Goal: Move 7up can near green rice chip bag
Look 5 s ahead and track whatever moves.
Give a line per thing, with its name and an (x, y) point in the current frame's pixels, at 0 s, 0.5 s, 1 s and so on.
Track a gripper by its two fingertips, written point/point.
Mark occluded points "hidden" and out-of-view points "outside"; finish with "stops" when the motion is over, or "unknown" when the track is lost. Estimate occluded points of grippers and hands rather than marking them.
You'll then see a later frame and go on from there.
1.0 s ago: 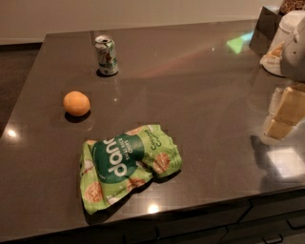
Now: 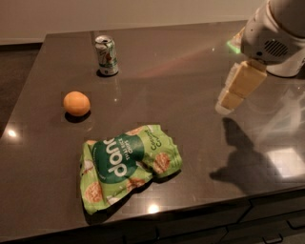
robot gripper: (222, 111)/(231, 43) (183, 95)/(201, 35) (150, 85)/(173, 30) (128, 77)/(153, 28) (105, 70)/(135, 29) (100, 68)/(131, 30) (99, 67)/(129, 31) (97, 66)/(126, 31) (93, 64)/(123, 30) (89, 61)/(118, 30) (88, 59)/(114, 31)

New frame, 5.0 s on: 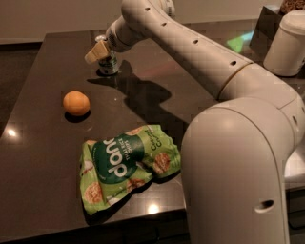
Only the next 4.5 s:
7up can: (107, 55) (106, 56) (105, 60) (105, 66) (105, 72) (114, 81) (123, 90) (129, 98) (133, 104) (136, 106)
robot gripper: (88, 59)/(114, 31) (92, 57)/(109, 40) (92, 60)/(107, 46) (90, 66)/(106, 52) (89, 73)/(105, 58) (96, 82)/(114, 67) (105, 90)/(123, 75) (111, 98)/(130, 83) (115, 103)/(134, 89) (117, 105)/(136, 90)

